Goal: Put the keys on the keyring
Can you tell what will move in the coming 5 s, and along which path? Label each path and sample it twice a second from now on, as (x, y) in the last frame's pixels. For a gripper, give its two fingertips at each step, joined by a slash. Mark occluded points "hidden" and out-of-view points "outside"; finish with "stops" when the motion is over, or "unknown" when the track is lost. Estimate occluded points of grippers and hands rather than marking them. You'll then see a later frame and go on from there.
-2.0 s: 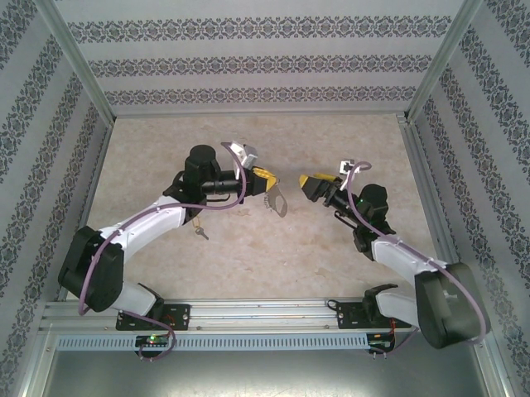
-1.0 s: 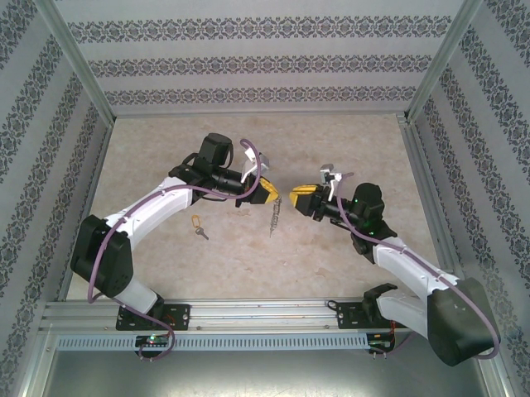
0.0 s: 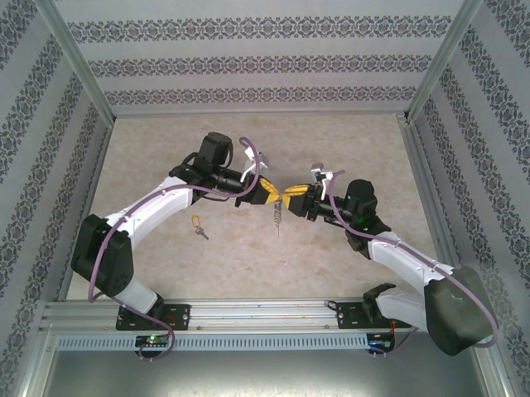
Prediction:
metal keyring holder with rings: (277, 217) (277, 217) (276, 217) (277, 214) (278, 208) (276, 205) stops
robot's left gripper: (278, 197)/(278, 197) (278, 197)/(278, 198) (279, 196)/(279, 197) (274, 187)/(275, 190) (267, 174)/(268, 177) (270, 179)/(270, 181) (274, 182)/(274, 184) (274, 180)/(275, 183) (276, 180)/(276, 183) stops
robot's right gripper: (282, 196)/(285, 192) (284, 197)/(286, 193) (280, 198)/(281, 197) (282, 195)/(282, 195) (282, 187)/(282, 187) (283, 180)/(283, 180) stops

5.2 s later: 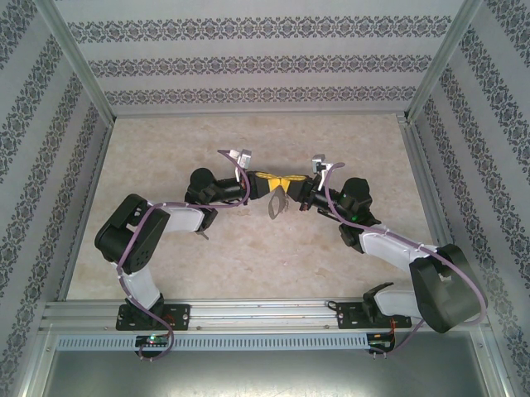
metal keyring holder with rings: (277, 201) (277, 201) (276, 200) (276, 201) (272, 204) (267, 206) (264, 195) (256, 178) (229, 156) (206, 146) (204, 146)
robot's left gripper: (279, 181)/(279, 181) (279, 180)/(279, 181) (279, 181)/(279, 181) (278, 184)/(278, 184) (270, 186)/(270, 186) (267, 187)/(267, 187) (266, 187)/(266, 187) (253, 157)/(253, 158) (222, 135)/(223, 135) (195, 126)/(195, 126) (187, 127)/(188, 127)
robot's right gripper: (281, 180)/(282, 180) (282, 180)/(282, 180) (283, 179)/(283, 179) (291, 178)/(300, 173) (308, 184)/(321, 183) (309, 189)/(322, 188) (303, 193)/(316, 192) (266, 231)/(280, 224) (226, 225)/(238, 218) (202, 227)/(210, 220) (198, 230)/(204, 224)

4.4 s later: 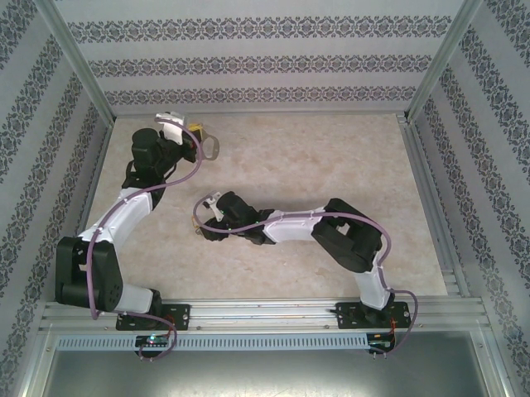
metal keyring holder with rings: (207, 146) (204, 146) (202, 146) (204, 147) (224, 154) (245, 172) (269, 208) (273, 215) (278, 221) stops
key with yellow tag: (200, 227) (199, 227) (199, 227) (209, 223) (257, 204) (289, 194) (296, 196) (288, 203) (282, 207) (280, 210) (280, 211)
robot's left gripper: (199, 127)/(200, 127) (188, 126)/(188, 126) (188, 127)/(188, 127) (189, 127)/(189, 127) (202, 130)/(202, 131) (246, 155)/(246, 155) (263, 188)/(263, 189) (272, 198)/(272, 198) (277, 203)/(277, 204) stops
robot's right gripper: (204, 227)/(214, 220) (198, 230)/(205, 224) (197, 228)/(201, 225) (209, 229)/(209, 229) (257, 203)/(257, 203) (300, 186)/(300, 186) (299, 191)/(299, 191) (291, 198)/(291, 198) (284, 202)/(284, 202) (281, 203)/(281, 203) (279, 203)/(279, 203)

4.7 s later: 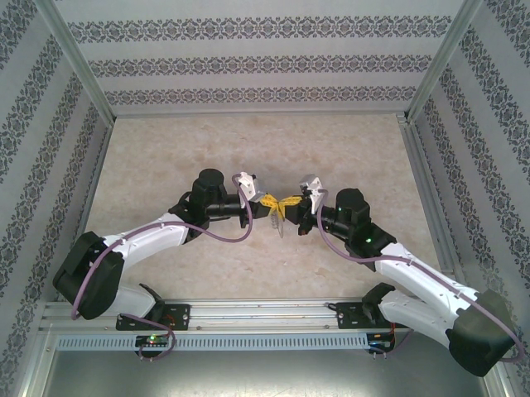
metal keyring holder with rings: (277, 221) (277, 221) (276, 221) (276, 221) (274, 214) (273, 209) (273, 206) (273, 205) (272, 206) (269, 204) (271, 200)
key with yellow tag: (280, 212) (279, 211) (279, 210) (278, 209) (279, 203) (279, 198) (279, 197) (279, 196) (279, 195) (276, 195) (273, 190)
robot's left gripper: (278, 205)/(278, 205) (275, 203)/(275, 203) (275, 202)/(275, 202) (274, 201)/(274, 201) (277, 195)/(277, 195) (274, 187)/(274, 187) (275, 187)/(275, 188) (274, 186)/(274, 186) (274, 185)/(274, 185) (273, 185)/(273, 185) (270, 180)/(270, 181)
robot's right gripper: (280, 204)/(280, 204) (280, 203)/(280, 202) (282, 201)/(282, 201) (281, 203)/(281, 202) (289, 199)/(299, 192) (289, 200)/(300, 193) (279, 201)/(290, 194) (275, 199)/(282, 194) (275, 200)/(276, 200) (272, 207)/(273, 205) (286, 194)/(299, 187)

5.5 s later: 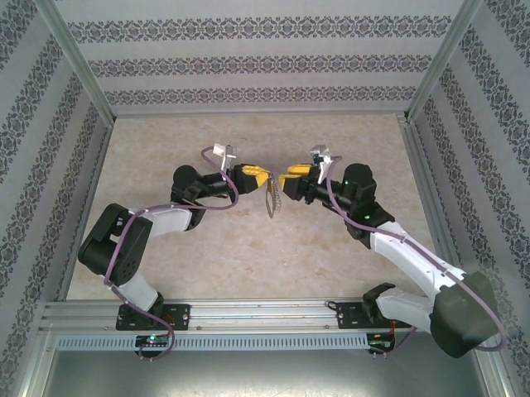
robot's left gripper: (267, 174)/(267, 174) (267, 173)/(267, 173) (268, 174)/(268, 174) (268, 173)/(268, 173) (257, 166)/(258, 170) (254, 158)/(256, 164) (257, 168)/(258, 173) (262, 170)/(263, 175) (266, 171)/(267, 174) (267, 173)/(267, 173) (269, 168)/(269, 168)
robot's right gripper: (279, 177)/(288, 170) (271, 177)/(276, 172) (271, 174)/(273, 172) (272, 173)/(272, 172) (274, 177)/(274, 177) (273, 169)/(273, 169) (271, 173)/(272, 173) (269, 172)/(269, 171) (269, 172)/(269, 172) (269, 172)/(269, 172) (278, 170)/(286, 163)

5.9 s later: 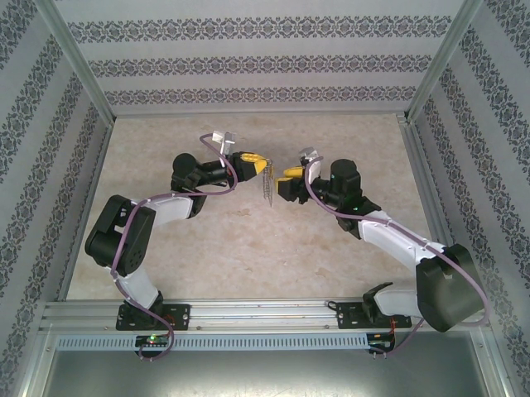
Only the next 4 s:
robot's right gripper: (275, 180)/(284, 173) (270, 181)/(280, 173) (269, 175)/(274, 171) (269, 178)/(270, 178) (269, 181)/(269, 181) (265, 187)/(266, 186) (277, 184)/(284, 178) (281, 163)/(288, 159) (279, 156)/(283, 153)

